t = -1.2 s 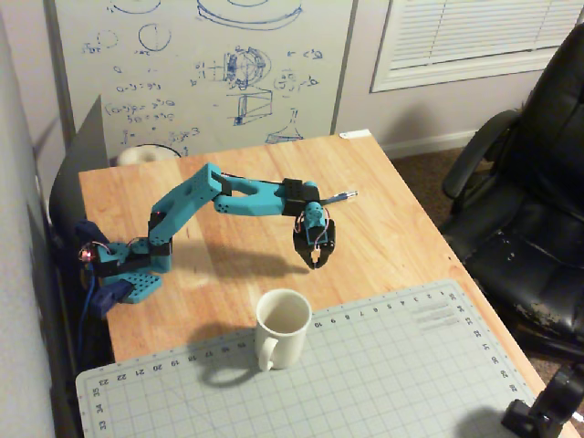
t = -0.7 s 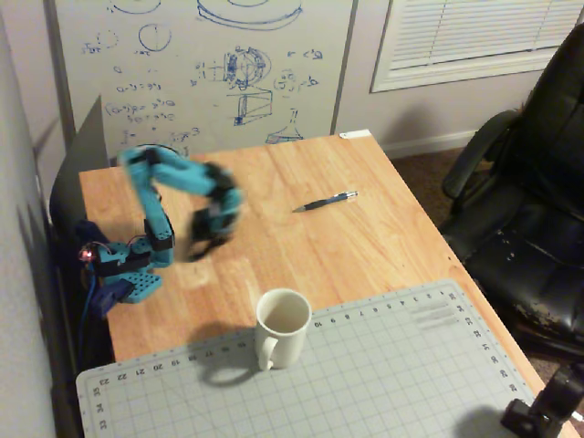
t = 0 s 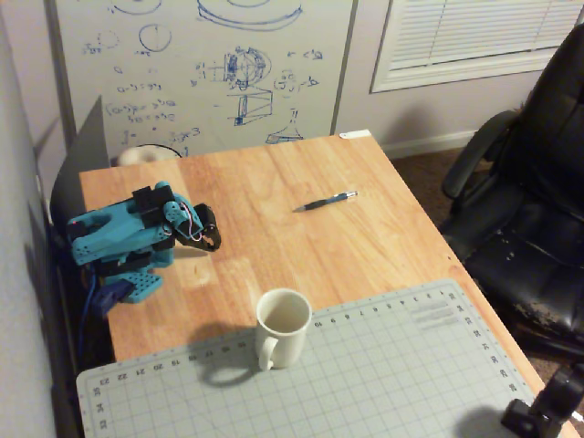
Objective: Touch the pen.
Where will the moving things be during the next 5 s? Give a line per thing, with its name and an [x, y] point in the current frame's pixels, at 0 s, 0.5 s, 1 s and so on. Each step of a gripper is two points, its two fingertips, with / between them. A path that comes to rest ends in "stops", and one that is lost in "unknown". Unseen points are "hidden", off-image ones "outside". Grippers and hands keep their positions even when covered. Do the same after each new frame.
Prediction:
robot gripper: [214, 250]/[217, 248] [224, 231]/[228, 227] [248, 203]/[252, 199] [284, 197]/[289, 193] [305, 199]/[309, 196] [308, 203]/[313, 200] [310, 207]/[314, 204] [308, 209]/[312, 205] [306, 210]/[310, 206] [304, 209]/[309, 205] [301, 207]/[307, 204]

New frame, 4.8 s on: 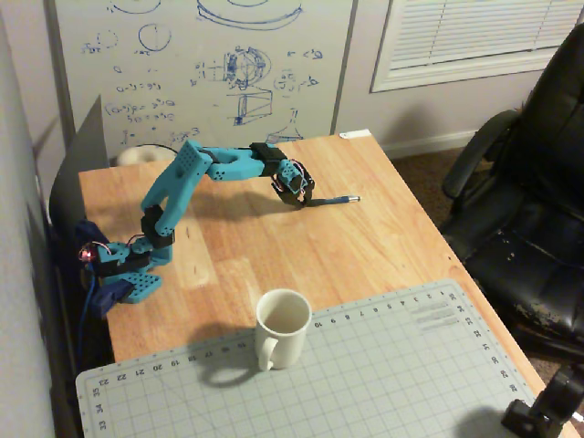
robot gripper: [301, 207]/[307, 204] [301, 207]/[307, 204] [300, 206]/[306, 203] [302, 199]/[307, 196] [308, 193]/[313, 189] [307, 193]/[312, 189] [306, 193]/[310, 190] [304, 195]/[309, 192] [302, 200]/[307, 196] stops

